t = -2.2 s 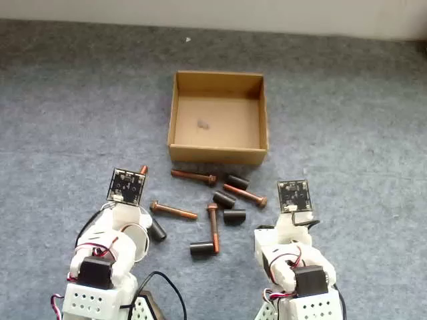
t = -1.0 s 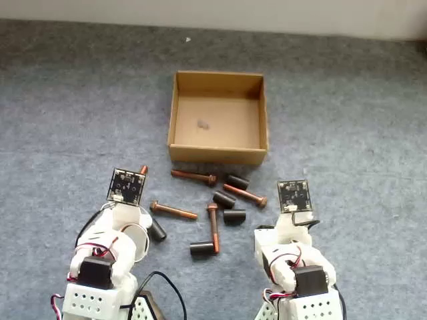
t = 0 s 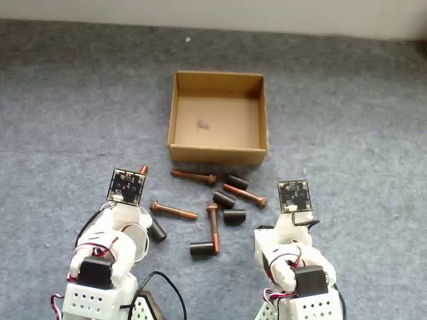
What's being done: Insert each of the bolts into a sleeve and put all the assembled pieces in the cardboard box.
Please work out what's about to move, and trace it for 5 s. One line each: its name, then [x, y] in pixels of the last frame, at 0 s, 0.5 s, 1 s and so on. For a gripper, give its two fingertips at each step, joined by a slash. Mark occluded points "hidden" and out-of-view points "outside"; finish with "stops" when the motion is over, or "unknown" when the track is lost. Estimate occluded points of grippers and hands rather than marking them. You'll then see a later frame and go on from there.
black sleeve: [238, 181] [238, 181] [238, 181] [238, 181] [238, 181] [240, 181] [241, 180] [243, 180] hidden hidden [255, 191]
right gripper: [274, 231]/[280, 231] [274, 231]/[280, 231] [267, 217]/[275, 215] [261, 203]/[269, 199] [254, 191]/[264, 185] [248, 190]/[260, 179] [242, 188]/[256, 173] [238, 185]/[252, 167] [244, 176]/[253, 168] [252, 189]/[263, 183] [248, 192]/[262, 189]

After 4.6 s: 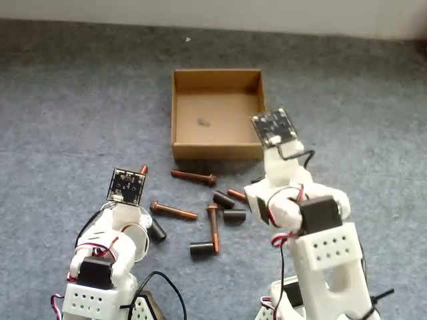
black sleeve: [258, 184] [254, 193] [260, 190] [267, 188] [276, 186] [286, 185] [289, 185] [289, 185] [280, 186] [266, 185] [251, 183]
left gripper: [132, 215]/[139, 217] [132, 215]/[139, 217] [122, 192]/[128, 194] [126, 178]/[131, 182] [158, 176]/[160, 185] [188, 168]/[186, 184] [198, 170]/[196, 187] [202, 171]/[201, 181] [192, 166]/[195, 174] [177, 162]/[183, 168] [158, 158]/[170, 163]
right gripper: [252, 186]/[265, 181] [248, 193]/[262, 191] [253, 190]/[267, 189] [260, 188]/[274, 187] [268, 186]/[283, 186] [279, 185]/[293, 185] [281, 185]/[296, 185] [282, 185]/[296, 185] [273, 186]/[287, 185] [259, 185]/[274, 183] [244, 184]/[259, 180]

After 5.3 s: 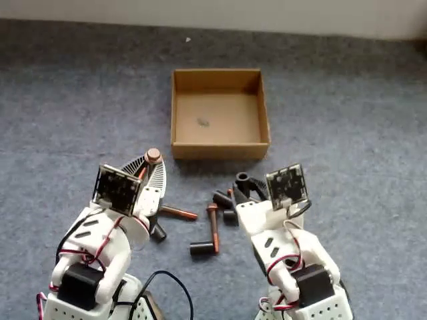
black sleeve: [242, 182] [233, 184] [224, 169] [191, 183] [183, 196] [184, 195] [187, 191] [189, 191] [190, 191] [195, 190] [216, 186]
copper bolt: [155, 167] [149, 166] [131, 153] [136, 144] [170, 158] [173, 165] [179, 168] [182, 171] [185, 175] [185, 177] [213, 179]
left gripper: [147, 157]/[161, 161] [140, 156]/[154, 157] [118, 143]/[133, 139] [116, 138]/[136, 132] [152, 149]/[172, 148] [157, 154]/[177, 154] [164, 156]/[182, 157] [169, 158]/[187, 160] [172, 164]/[194, 168] [157, 169]/[187, 181] [129, 177]/[145, 182]
right gripper: [235, 183]/[250, 178] [225, 184]/[240, 179] [215, 169]/[231, 163] [183, 183]/[197, 174] [174, 197]/[188, 187] [176, 197]/[189, 186] [179, 193]/[192, 182] [180, 192]/[194, 180] [181, 192]/[195, 180] [186, 191]/[200, 180] [208, 184]/[223, 177]

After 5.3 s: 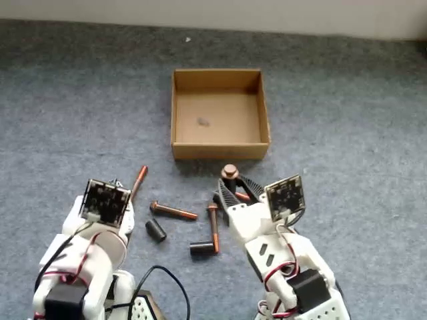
black sleeve: [230, 183] [228, 143] [228, 118] [228, 117] [229, 117] hidden hidden hidden [244, 124] stops
copper bolt: [230, 180] [228, 140] [227, 115] [228, 115] [228, 115] hidden hidden hidden [243, 127] stops
left gripper: [112, 181]/[119, 182] [113, 194]/[120, 195] [114, 202]/[121, 203] stops
right gripper: [221, 181]/[237, 176] [220, 142]/[236, 138] [220, 119]/[235, 115] [221, 118]/[236, 115] [222, 117]/[238, 114] [222, 113]/[244, 109] [223, 119]/[244, 114] [229, 151]/[246, 138] [227, 197]/[239, 180] [230, 221]/[236, 201] [234, 223]/[240, 203]

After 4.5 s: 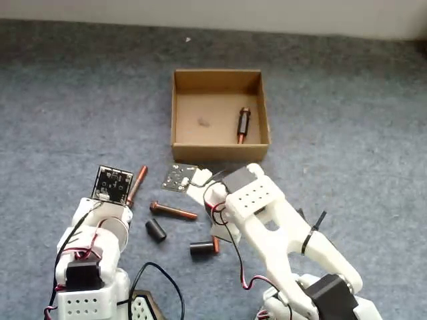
black sleeve: hidden hidden hidden hidden hidden [236, 197] [243, 194] [246, 192] [250, 191] stops
left gripper: [115, 203]/[122, 205] [115, 203]/[122, 205] [115, 203]/[122, 205] [115, 203]/[122, 205] [115, 203]/[122, 205] [116, 203]/[122, 205] [107, 194]/[114, 195] [113, 184]/[122, 187] [133, 186]/[146, 189] [153, 195]/[172, 195] [155, 209]/[175, 201]
right gripper: [230, 221]/[236, 201] [234, 223]/[240, 203] [232, 221]/[237, 208] [228, 215]/[236, 203] [225, 206]/[237, 197] [228, 197]/[243, 192] [234, 194]/[250, 189] [238, 191]/[254, 187] [242, 189]/[258, 186] stops

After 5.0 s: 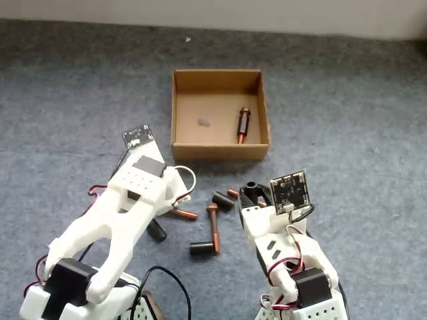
black sleeve: [251, 191] [251, 191] [251, 191] [251, 191] [251, 191] [251, 189] [250, 186] [236, 182] [217, 175] [208, 173] [209, 173]
copper bolt: [173, 211] [173, 211] [174, 209] [170, 210] [164, 191] [159, 184] [153, 177] [152, 154] [155, 140] [177, 145] [190, 154]
left gripper: [155, 209]/[175, 201] [152, 214]/[171, 202] [161, 209]/[171, 200] [162, 205]/[171, 201] [155, 185]/[164, 180] [150, 179]/[161, 175] [144, 174]/[157, 169] [141, 151]/[155, 145] [142, 138]/[157, 131] [163, 143]/[181, 136] [178, 151]/[195, 147]
right gripper: [242, 189]/[258, 186] [242, 189]/[258, 186] [242, 189]/[258, 186] [242, 189]/[258, 186] [242, 189]/[258, 186] [242, 187]/[258, 184] [242, 184]/[258, 182] [227, 179]/[244, 177] [207, 173]/[223, 167] [198, 171]/[214, 162] [199, 171]/[215, 162]

